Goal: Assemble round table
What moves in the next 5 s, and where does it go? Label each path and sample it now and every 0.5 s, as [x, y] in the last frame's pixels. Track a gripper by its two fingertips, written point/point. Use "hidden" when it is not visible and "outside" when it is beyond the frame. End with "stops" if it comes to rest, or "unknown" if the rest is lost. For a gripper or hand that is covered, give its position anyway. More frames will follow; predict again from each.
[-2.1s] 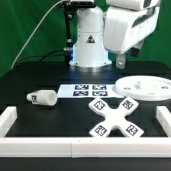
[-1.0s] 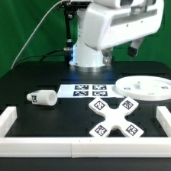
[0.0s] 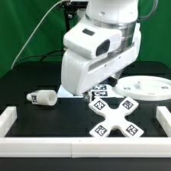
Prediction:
white cross-shaped table base: [115, 118] [115, 118] [115, 118] [113, 117] [86, 115] [50, 115] [43, 118] stops
gripper: [91, 100]/[110, 87] [90, 114]/[109, 100] [93, 115]/[109, 103] [97, 112]/[105, 106] [62, 104]/[71, 98] [29, 109]/[38, 103] [24, 114]/[33, 107] [18, 118]/[38, 104] [44, 76]/[64, 66] [72, 67]/[89, 60] [90, 68]/[107, 62]

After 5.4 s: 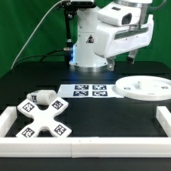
white round tabletop: [146, 88] [146, 88] [146, 88] [146, 88] [146, 88] [146, 88] [145, 88] [141, 85] [140, 96] [139, 100] [139, 100]
gripper: [114, 69]/[128, 64] [119, 69]/[134, 64] [136, 72]/[150, 68] [136, 76]/[151, 72] [142, 87]/[156, 83] [141, 88]/[155, 84] [144, 87]/[152, 85] [141, 84]/[149, 80] [142, 80]/[149, 76] [139, 86]/[149, 81] [134, 99]/[147, 92]

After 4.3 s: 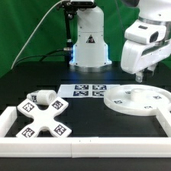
white round tabletop: [139, 100] [139, 100] [139, 101] [135, 99] [126, 100] [117, 105] [115, 114] [118, 118] [119, 120] [119, 122] [119, 123]
gripper: [142, 80]/[148, 77] [136, 96]/[148, 89] [132, 101]/[145, 94] [133, 100]/[141, 94] [118, 98]/[124, 92] [116, 100]/[122, 94] [111, 115]/[118, 107] [113, 117]/[120, 109] [115, 124]/[122, 115] [113, 125]/[122, 114] [108, 106]/[121, 94]

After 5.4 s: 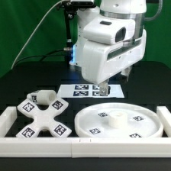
gripper: [107, 93]/[121, 83] [92, 89]/[108, 81] [83, 83]/[100, 75] [68, 85]/[83, 77] [62, 84]/[78, 76] [45, 86]/[64, 79] [47, 88]/[65, 81] [40, 93]/[59, 86] [39, 95]/[59, 90] [38, 96]/[59, 91] [38, 100]/[59, 96]

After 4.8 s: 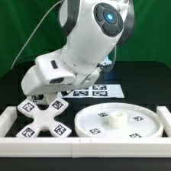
white cylindrical table leg: [44, 97] [44, 97] [48, 96] [61, 88] [78, 78] [89, 77] [96, 77] [104, 77] [115, 76] [117, 77] [112, 83]
gripper: [40, 98]/[61, 95] [38, 100]/[59, 96] [35, 101]/[55, 97] [54, 90]/[67, 88] [63, 84]/[76, 83] [88, 78]/[104, 76] [82, 79]/[99, 78] [86, 71]/[104, 72] [101, 74]/[120, 73] [110, 75]/[129, 75] [101, 77]/[120, 78]

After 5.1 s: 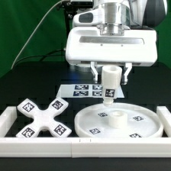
white cylindrical table leg: [111, 85] [125, 88] [122, 89] [120, 90] [117, 91] [121, 93] [122, 98] [122, 98] [123, 101] [124, 101] [126, 100]
gripper: [101, 82]/[120, 83] [115, 86]/[134, 86] [114, 85]/[132, 85] [117, 85]/[136, 85] [108, 88]/[127, 89] [113, 91]/[131, 91] [112, 96]/[131, 97] [112, 97]/[131, 97] [110, 98]/[133, 98] [107, 98]/[136, 98] [119, 94]/[149, 91]

